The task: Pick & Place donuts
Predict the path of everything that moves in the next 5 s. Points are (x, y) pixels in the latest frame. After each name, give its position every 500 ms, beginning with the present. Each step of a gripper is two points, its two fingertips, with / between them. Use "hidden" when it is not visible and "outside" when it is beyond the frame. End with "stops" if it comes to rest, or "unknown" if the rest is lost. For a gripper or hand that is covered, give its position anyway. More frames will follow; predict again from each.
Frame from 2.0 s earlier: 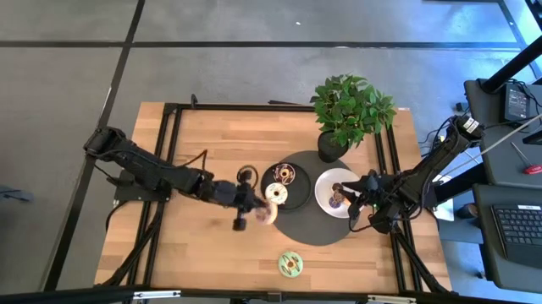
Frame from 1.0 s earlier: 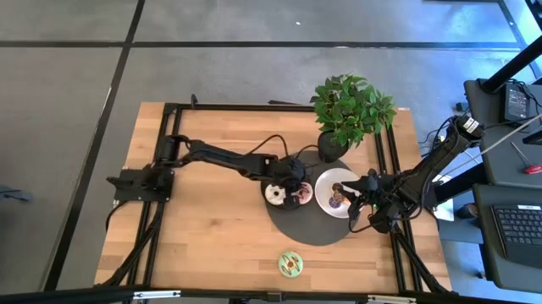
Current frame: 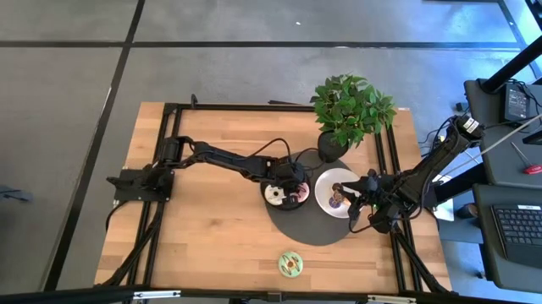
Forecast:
green frosted donut: (290, 264) (290, 264) (290, 264) (290, 264) (290, 264) (290, 264) (286, 247) (284, 218) (286, 189) (286, 184) (286, 184)
robot's left gripper: (298, 184)/(299, 186) (298, 185)/(299, 190) (302, 208)/(300, 215) (298, 250)/(294, 257) (294, 252)/(292, 259) (293, 252)/(291, 258) (286, 251)/(286, 251) (290, 196)/(290, 196) (287, 178)/(287, 178) stops

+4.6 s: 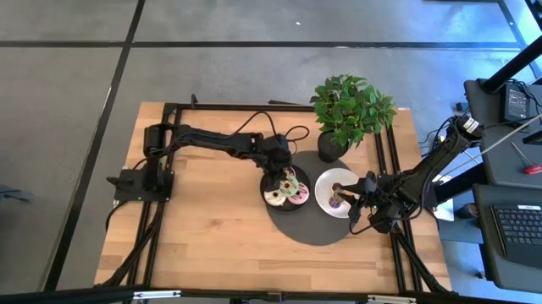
robot's left gripper: (286, 179)/(286, 179) (286, 179)/(286, 180) (283, 173)/(283, 179) (274, 180)/(272, 187) (239, 178)/(238, 186) (229, 170)/(228, 178) (223, 165)/(223, 173) (215, 161)/(215, 168) stops
robot's right gripper: (338, 193)/(341, 188) (338, 193)/(341, 188) (338, 193)/(341, 188) (342, 197)/(345, 190) (343, 205)/(343, 197) (340, 213)/(338, 205) (346, 197)/(345, 189) (350, 191)/(349, 183) (349, 189)/(349, 181) (349, 190)/(349, 182) (368, 230)/(362, 223)

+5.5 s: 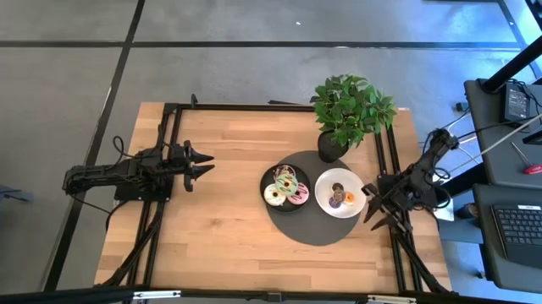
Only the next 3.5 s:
robot's right gripper: (370, 230)/(364, 223) (365, 220)/(359, 213) (353, 201)/(348, 193) (346, 193)/(342, 186) stops

